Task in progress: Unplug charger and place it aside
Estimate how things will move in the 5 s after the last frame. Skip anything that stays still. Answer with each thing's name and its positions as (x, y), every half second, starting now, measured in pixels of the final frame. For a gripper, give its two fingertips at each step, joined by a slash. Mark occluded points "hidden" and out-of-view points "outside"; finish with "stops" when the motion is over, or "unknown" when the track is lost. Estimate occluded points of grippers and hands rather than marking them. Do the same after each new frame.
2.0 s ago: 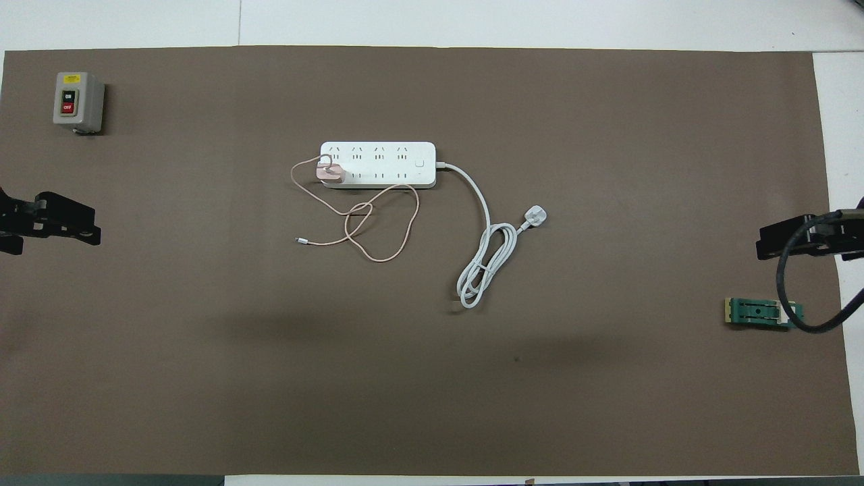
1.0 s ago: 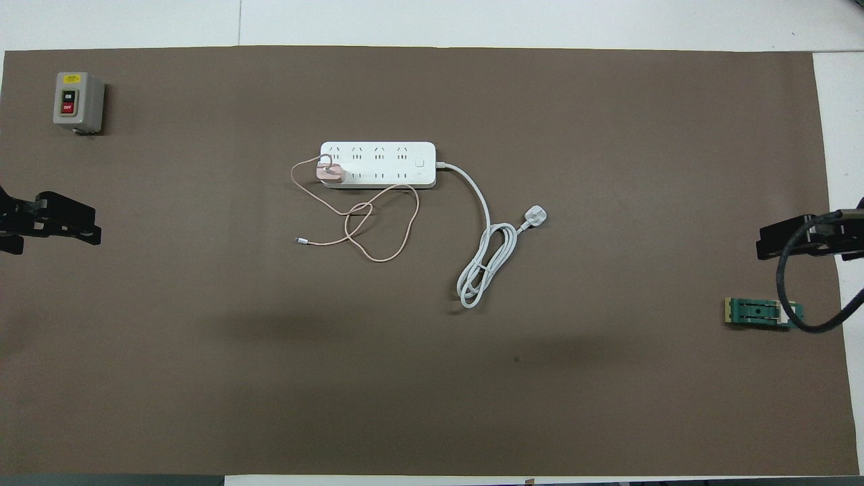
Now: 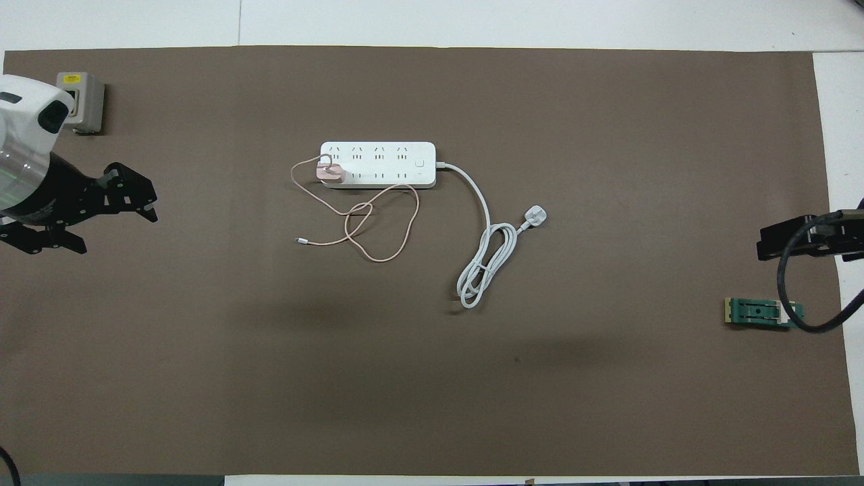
pink charger with cable: (331, 173) (331, 173) (331, 173) (331, 173) (331, 173) (331, 173) (331, 173) (331, 173) (331, 173) (330, 172) (263, 173)
robot's left gripper: (162, 201)/(99, 235) (181, 145)/(135, 191) (238, 111)/(221, 162) (280, 102)/(280, 153) (320, 144)/(316, 192) (327, 157)/(324, 205) (332, 161)/(328, 207) (330, 155)/(327, 199) (331, 164)/(330, 180) (331, 164)/(330, 180) (280, 140)/(279, 158)
robot's right gripper: (842, 259)/(763, 258) (824, 261)/(748, 261) (732, 250)/(665, 240) (583, 242)/(537, 208) (490, 234)/(463, 190) (437, 212)/(426, 166) (424, 196)/(416, 150) (422, 187)/(416, 142) stops

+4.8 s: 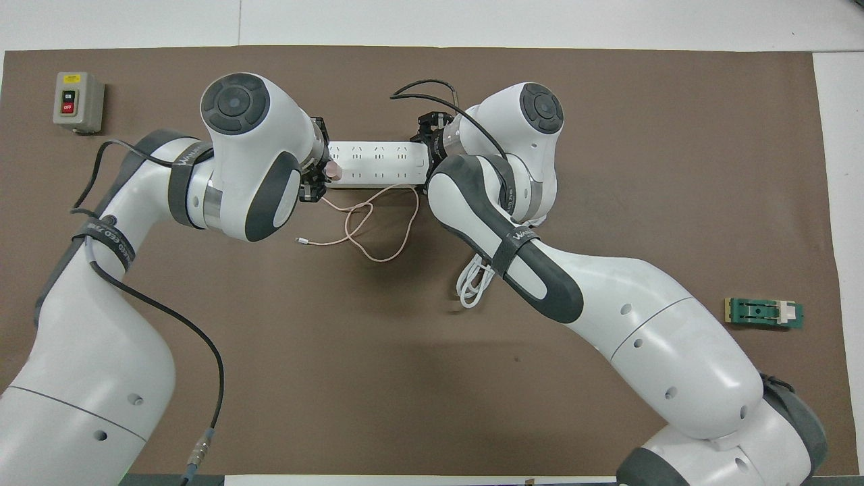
pink charger with cable: (328, 170) (194, 177) (69, 184) (75, 206) (98, 218) (123, 211) stops
robot's left gripper: (326, 161)/(325, 177) (212, 146)/(209, 166) (63, 176)/(52, 195) (55, 201)/(44, 218) (98, 205)/(76, 237) (115, 197)/(64, 235) (94, 208)/(26, 240) (79, 226)/(3, 247) (84, 220)/(9, 230) (86, 219)/(11, 226) (91, 226)/(17, 232)
robot's right gripper: (421, 185)/(416, 143) (421, 185)/(416, 143) (422, 183)/(417, 138) (455, 166)/(447, 115) (510, 169)/(493, 113) (604, 181)/(564, 127) (712, 181)/(643, 159) (814, 176)/(736, 180) (839, 220)/(759, 224) (852, 228)/(773, 231) (838, 234)/(762, 237)

